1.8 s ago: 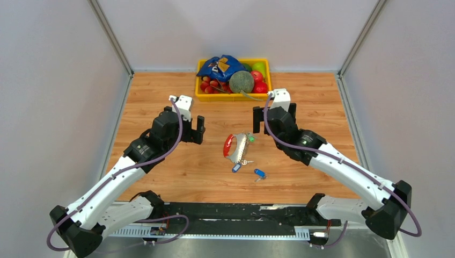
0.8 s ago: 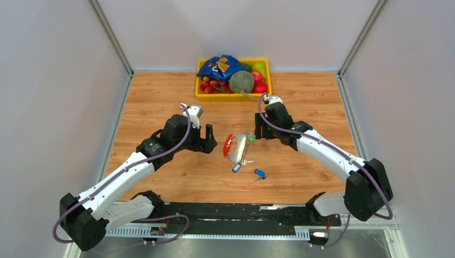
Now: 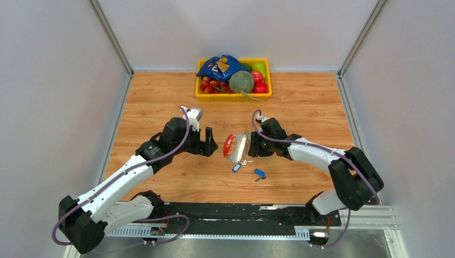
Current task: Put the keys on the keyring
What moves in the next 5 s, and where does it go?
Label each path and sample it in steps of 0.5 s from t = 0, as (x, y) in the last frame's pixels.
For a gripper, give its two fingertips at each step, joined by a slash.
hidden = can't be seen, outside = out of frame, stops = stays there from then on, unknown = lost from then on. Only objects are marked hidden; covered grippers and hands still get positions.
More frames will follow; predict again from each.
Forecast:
large metal keyring with red handle: (237, 148) (237, 148) (237, 148) (237, 148) (237, 148) (237, 148) (237, 146) (234, 146) (229, 152) (227, 161) (224, 165)
robot's left gripper: (200, 142)/(217, 146) (201, 141)/(218, 145) (201, 141)/(218, 145) (201, 141)/(218, 146) (201, 141)/(218, 146) (202, 142)/(218, 146) (202, 142)/(218, 146) (203, 140)/(219, 145) (211, 140)/(223, 148) (211, 138)/(222, 149) (217, 141)/(224, 153)
robot's right gripper: (249, 154)/(255, 153) (245, 153)/(251, 153) (245, 147)/(251, 147) (245, 142)/(250, 142) (245, 143)/(248, 143) (245, 144)/(247, 144) (247, 143)/(247, 143) (244, 140)/(244, 140) (237, 140)/(237, 140) (234, 148)/(234, 148) (230, 153)/(230, 153)

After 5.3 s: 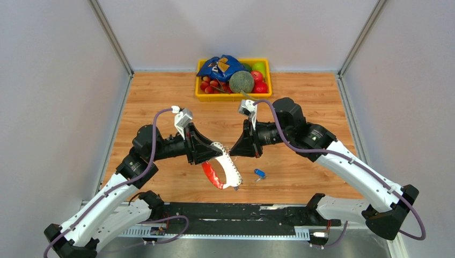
robot's left gripper: (220, 147)/(222, 152) (222, 151)/(222, 151) (221, 152)/(221, 152) (223, 148)/(223, 148) (223, 148)/(223, 148) (222, 148)/(222, 148) (220, 140)/(222, 150) (218, 139)/(220, 145) (221, 147)/(221, 147) (218, 140)/(222, 155) (209, 138)/(213, 157)
robot's right gripper: (230, 153)/(230, 153) (232, 156)/(232, 152) (238, 160)/(239, 151) (235, 156)/(236, 148) (232, 156)/(232, 153) (230, 153)/(230, 153) (230, 154)/(230, 154) (232, 155)/(232, 155) (233, 158)/(233, 158) (231, 159)/(231, 159) (229, 155)/(229, 155)

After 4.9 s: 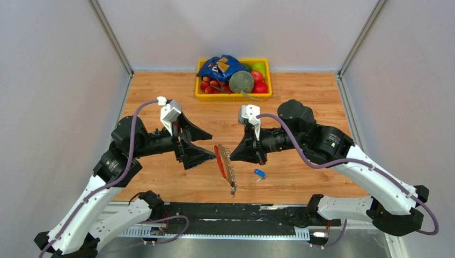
large metal keyring with red handle: (225, 167) (224, 157) (221, 148) (215, 142) (213, 140) (212, 140) (211, 138) (209, 134) stops
robot's left gripper: (211, 137)/(216, 155) (213, 141)/(214, 160) (215, 141)/(215, 160) (217, 138)/(220, 154) (217, 139)/(219, 152) (218, 142)/(219, 148) (217, 141)/(219, 146) (215, 133)/(218, 136) (212, 129)/(215, 129) (211, 130)/(214, 129) (213, 133)/(215, 132)
robot's right gripper: (230, 157)/(230, 157) (226, 152)/(226, 152) (222, 138)/(222, 138) (217, 132)/(217, 132) (215, 132)/(215, 132) (214, 135)/(214, 135) (217, 136)/(219, 133) (231, 143)/(236, 133) (226, 154)/(230, 141) (222, 147)/(225, 138) (223, 147)/(226, 137)

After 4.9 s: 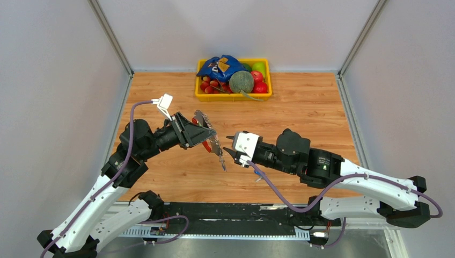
robot's right gripper: (223, 147)/(226, 137) (222, 152)/(224, 143) (220, 151)/(222, 143) (220, 151)/(222, 145) (221, 154)/(223, 146) (221, 153)/(223, 145) (219, 151)/(220, 145) (219, 148)/(220, 145) (218, 147)/(220, 144) (217, 145)/(219, 139) (216, 145)/(217, 144)

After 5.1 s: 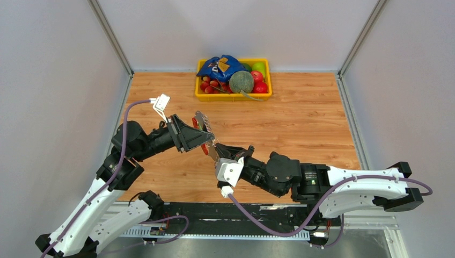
robot's right gripper: (216, 146)/(216, 146) (220, 151)/(220, 151) (231, 152)/(231, 152) (221, 157)/(225, 147) (221, 152)/(224, 143) (221, 155)/(225, 147) (217, 153)/(220, 146) (217, 154)/(218, 150) (215, 153)/(216, 151) (214, 150)/(214, 150) (213, 147)/(213, 147)

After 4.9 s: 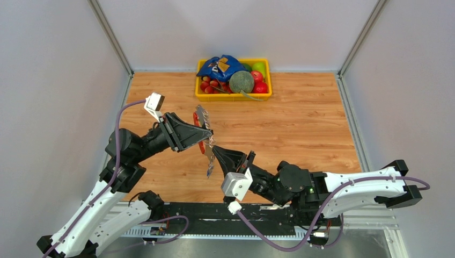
large metal keyring with red handle: (205, 138) (217, 143) (220, 145) (224, 155) (242, 216) (244, 219) stops
robot's left gripper: (212, 131)/(211, 132) (213, 137)/(211, 139) (210, 139)/(209, 142) (210, 131)/(209, 140) (215, 129)/(215, 138) (213, 136)/(219, 142) (208, 146)/(218, 150) (207, 153)/(218, 157) (210, 156)/(220, 160) stops
robot's right gripper: (213, 148)/(213, 148) (222, 139)/(222, 139) (226, 138)/(226, 138) (228, 140)/(228, 140) (230, 134)/(230, 134) (236, 149)/(246, 139) (246, 193)/(255, 185) (250, 211)/(259, 205) (255, 218)/(265, 213) (257, 220)/(265, 217) (258, 222)/(262, 221)

